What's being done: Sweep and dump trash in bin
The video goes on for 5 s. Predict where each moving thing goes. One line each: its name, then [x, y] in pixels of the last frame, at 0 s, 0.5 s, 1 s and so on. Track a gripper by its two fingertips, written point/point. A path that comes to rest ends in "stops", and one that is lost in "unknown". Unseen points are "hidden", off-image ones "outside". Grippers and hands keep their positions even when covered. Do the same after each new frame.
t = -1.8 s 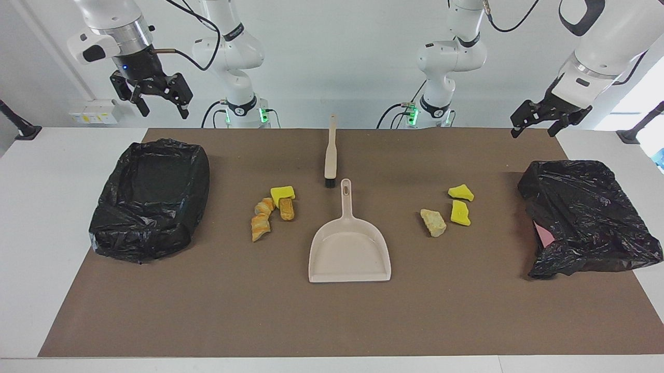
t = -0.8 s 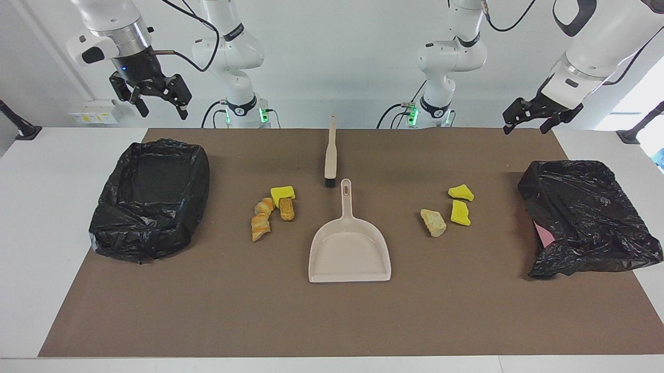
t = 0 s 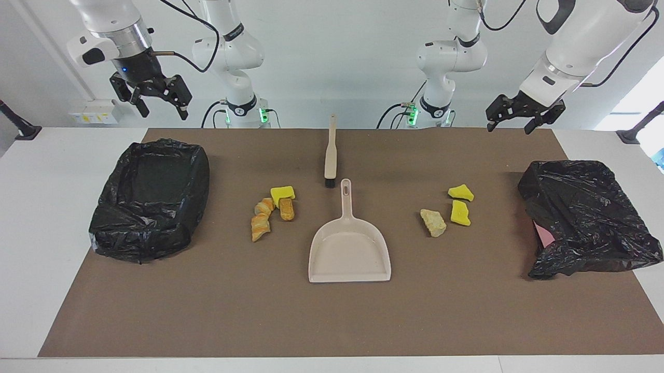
beige hand brush: [331, 156] [331, 156] [331, 156] [331, 156] [331, 156] [333, 157] [350, 160] [404, 171] [456, 181] [488, 187] [476, 192]
robot's left gripper: [492, 129]/[527, 131] [442, 137]/[474, 144] [393, 140]/[421, 149] [336, 131]/[360, 137] [319, 131]/[342, 137] [324, 137]/[336, 140] [347, 136]/[354, 136] [393, 146]/[400, 144] [443, 161]/[450, 159] [474, 166]/[481, 164] [458, 175]/[464, 172]
robot's right gripper: [148, 115]/[184, 118] [148, 115]/[184, 118] [149, 115]/[184, 118] [149, 115]/[184, 117] [148, 115]/[184, 118] [148, 114]/[184, 116] [151, 115]/[186, 117] [195, 138]/[230, 139] [286, 182]/[317, 185] [325, 197]/[354, 199] [332, 201]/[356, 202]

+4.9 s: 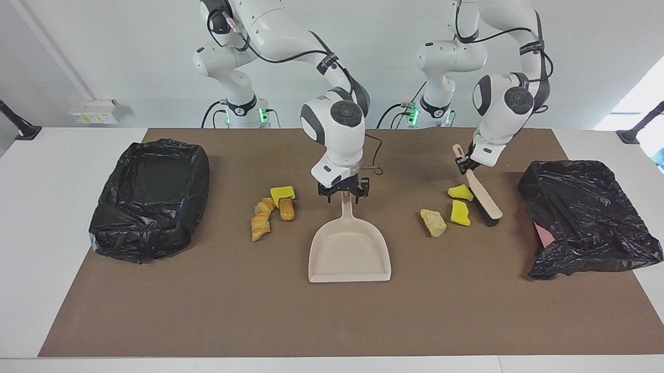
beige hand brush: [480, 190] [464, 198] [456, 203] [453, 207] [444, 204] [417, 199] [378, 188] [388, 190] [409, 193] [407, 186] [381, 172]
beige dustpan: [350, 246] [350, 246] [359, 239] [360, 214] [361, 200] [363, 199] [363, 199] [363, 199] [360, 201] [321, 197] [243, 182]
pale bread piece: [433, 222] [433, 222] [428, 223] [426, 224] [417, 223] [391, 220] [353, 211] [353, 211] [349, 213] [308, 209] [228, 196]
yellow sponge piece: [461, 192] [444, 196] [436, 198] [435, 199] [426, 196] [404, 190] [388, 182] [381, 182] [376, 184] [342, 180] [271, 165]
yellow sponge piece: [460, 212] [457, 218] [447, 222] [443, 224] [432, 221] [403, 212] [364, 198] [368, 200] [370, 205] [331, 201] [255, 187]
robot's left gripper: [463, 173]/[470, 171] [445, 181]/[451, 179] [442, 185]/[449, 184] [442, 185]/[450, 184] [436, 182]/[444, 182] [414, 177]/[422, 178] [378, 164]/[385, 167] [388, 166]/[395, 168] [404, 169]/[412, 170] [408, 164]/[415, 163] [374, 152]/[381, 151]
robot's right gripper: [330, 201]/[356, 202] [340, 202]/[352, 202] [333, 203]/[342, 200] [315, 192]/[320, 185] [320, 186]/[322, 178] [322, 180]/[326, 173] [322, 180]/[326, 174] [322, 180]/[326, 174] [322, 180]/[326, 174] [289, 176]/[295, 169] [194, 155]/[201, 147]

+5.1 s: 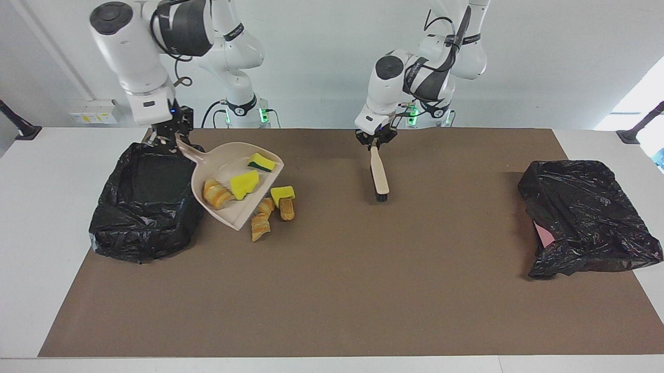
beige hand brush: [378, 170] [360, 159] [358, 159] [359, 159] [359, 159] [359, 159] [359, 159] [359, 159] [359, 159] [359, 159] hidden
beige dustpan: [232, 180] [147, 166] [116, 155] [120, 158] [119, 161] [105, 152] [101, 136] [166, 152] [246, 176] [317, 216] [361, 249]
pale bread piece: [217, 194] [142, 180] [129, 170] [143, 176] [157, 184] stops
yellow sponge piece: [261, 163] [177, 148] [142, 135] [141, 139] [146, 146] [146, 152] stops
yellow sponge piece: [244, 184] [164, 166] [139, 152] [144, 157] [151, 162] [155, 167] stops
robot's left gripper: [368, 149]/[375, 149] [352, 142]/[359, 142] [345, 144]/[367, 143] [366, 165]/[391, 164] [405, 186]/[433, 188] [437, 187]/[468, 191] [456, 190]/[487, 193] [482, 193]/[512, 192] stops
robot's right gripper: [180, 154]/[187, 147] [82, 144]/[89, 136] [52, 140]/[55, 131] [59, 146]/[61, 137] [65, 142]/[68, 132] [52, 127]/[59, 119] [45, 95]/[53, 88] [116, 104]/[125, 99] [218, 122]/[229, 120] [308, 167]/[318, 166] [359, 203]/[369, 203]

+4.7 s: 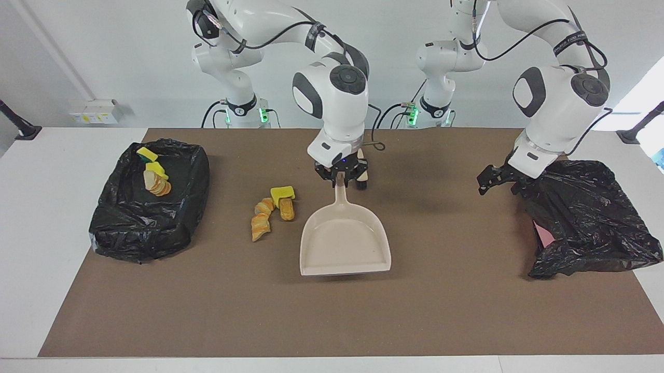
beige hand brush: [359, 159] hidden hidden [359, 159] [359, 159] [359, 159] [359, 159] [360, 157] [353, 158] [305, 164] [252, 181]
beige dustpan: [344, 237] [373, 257] [373, 257] [372, 257] [372, 257] [372, 257] [372, 257] [372, 257] [376, 262] [394, 270] [396, 246]
robot's left gripper: [483, 193]/[513, 192] [483, 193]/[513, 192] [483, 193]/[513, 192] [478, 190]/[509, 191] [433, 188]/[465, 192] [387, 202]/[417, 206] [359, 209]/[388, 211] [357, 212]/[379, 213] [365, 217]/[375, 217] [396, 227]/[406, 229] [417, 199]/[426, 204]
robot's right gripper: [332, 184]/[342, 184] [362, 208]/[372, 208] [357, 210]/[376, 209] [342, 175]/[372, 174] [338, 130]/[365, 128] [342, 132]/[366, 128] [342, 134]/[365, 130] [348, 134]/[359, 132] [347, 136]/[354, 135] [303, 132]/[311, 131] [246, 150]/[254, 150]

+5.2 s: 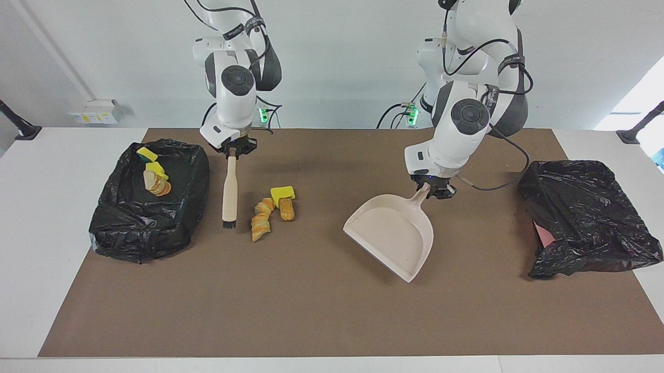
beige hand brush: [230, 191] [248, 196] [283, 190] [302, 187] [304, 183] [283, 200] [300, 210] [309, 188] [278, 173] [291, 150] [322, 155]
beige dustpan: [393, 231] [378, 208] [359, 190] [350, 184] [349, 184] [349, 186] [351, 189] [353, 191] [360, 199] [395, 208] [441, 200]
yellow sponge piece: [282, 194] [287, 192] [303, 188] [320, 181] [333, 174] [335, 175] [335, 178] [338, 180] [345, 186] [378, 191] [423, 183]
small brown bread roll: [286, 209] [292, 208] [310, 203] [336, 196] [356, 190] [361, 190] [363, 191] [367, 191] [375, 195] [410, 205] [457, 202]
croissant piece: [265, 207] [273, 207] [297, 205] [323, 203] [344, 200] [349, 201] [353, 204] [359, 205] [368, 210] [401, 219] [444, 214]
croissant piece: [259, 227] [268, 227] [290, 229] [303, 233] [303, 233] [305, 233] [319, 222] [343, 204] [351, 210] [382, 217] [424, 209]
robot's left gripper: [420, 190]/[428, 197] [417, 180]/[423, 187] [393, 167]/[397, 174] [386, 166]/[389, 172] [384, 167]/[387, 173] [383, 167]/[387, 174] [384, 167]/[388, 174] [384, 167]/[388, 174] [393, 174]/[398, 181] [436, 188]/[440, 196] [490, 185]/[494, 194]
robot's right gripper: [229, 157]/[237, 157] [244, 165]/[251, 165] [274, 163]/[282, 162] [310, 161]/[317, 160] [308, 151]/[315, 149] [255, 169]/[263, 168] [276, 185]/[282, 182] [302, 156]/[308, 153] [273, 139]/[281, 138] [283, 116]/[291, 116] [323, 127]/[330, 128]

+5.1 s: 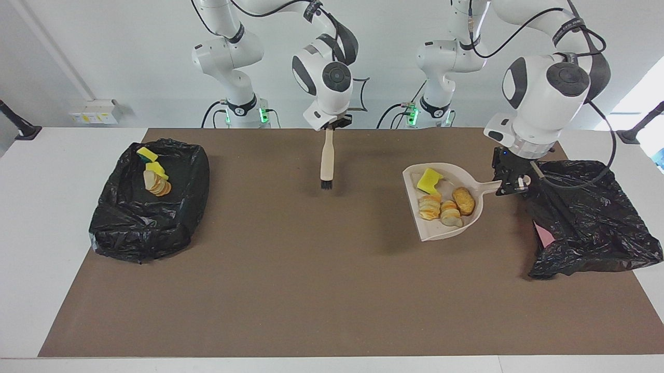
beige dustpan: [447, 199] [502, 188] [559, 182] [599, 181] [628, 180] [633, 176] [609, 175] [560, 176] [500, 188] [434, 195] [385, 199]
yellow sponge piece: [430, 181] [482, 170] [537, 165] [571, 165] [586, 169] [574, 179] [581, 185] stops
small brown bread roll: [464, 201] [518, 192] [578, 184] [608, 180] [607, 182] [563, 190] [561, 188] hidden [561, 188] stops
croissant piece: [450, 213] [504, 204] [563, 196] [599, 196] [610, 206] [586, 225] stops
croissant piece: [430, 207] [483, 195] [540, 188] [571, 192] [582, 202] [561, 211] stops
robot's left gripper: [497, 185]/[501, 194] [556, 178]/[561, 187] [616, 166]/[622, 175] outside outside outside outside [616, 140]/[623, 149] [550, 151]/[558, 159] [454, 152]/[463, 157] [375, 161]/[384, 163]
robot's right gripper: [326, 128]/[333, 128] [324, 130]/[331, 131] [322, 132]/[329, 133] [319, 133]/[336, 133] [314, 149]/[339, 149] [291, 166]/[320, 167] [246, 179]/[277, 183] [177, 172]/[211, 177] [138, 132]/[176, 136] [136, 102]/[173, 106] [143, 110]/[181, 114]

